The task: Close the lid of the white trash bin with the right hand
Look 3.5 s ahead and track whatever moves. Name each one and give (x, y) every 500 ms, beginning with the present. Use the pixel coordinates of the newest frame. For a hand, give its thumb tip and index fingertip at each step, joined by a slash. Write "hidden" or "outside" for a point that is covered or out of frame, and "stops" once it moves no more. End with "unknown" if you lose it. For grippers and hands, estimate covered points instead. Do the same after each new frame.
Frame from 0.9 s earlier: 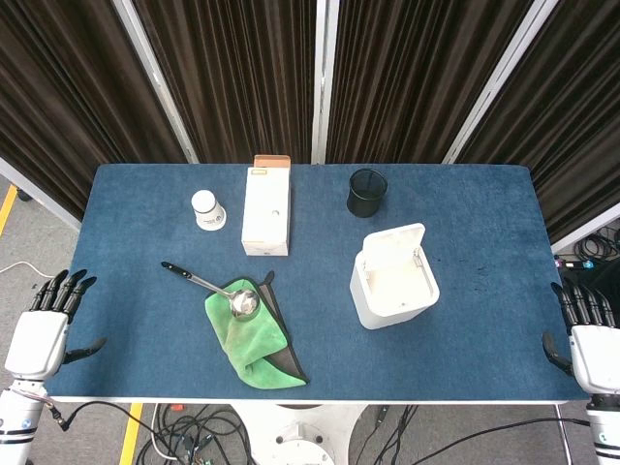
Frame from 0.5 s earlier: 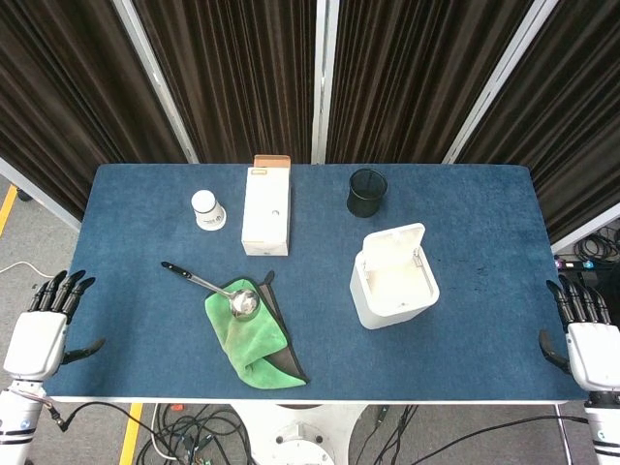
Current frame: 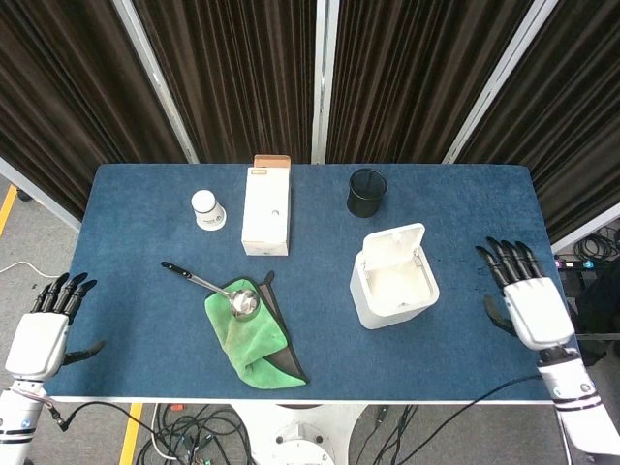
right hand: (486, 296)/(477, 247) (407, 272)/(384, 221) (377, 270)/(357, 222) (389, 285)/(370, 237) (403, 325)/(382, 278) (406, 333)/(384, 287) (417, 330)/(398, 281) (427, 324)/(412, 272)

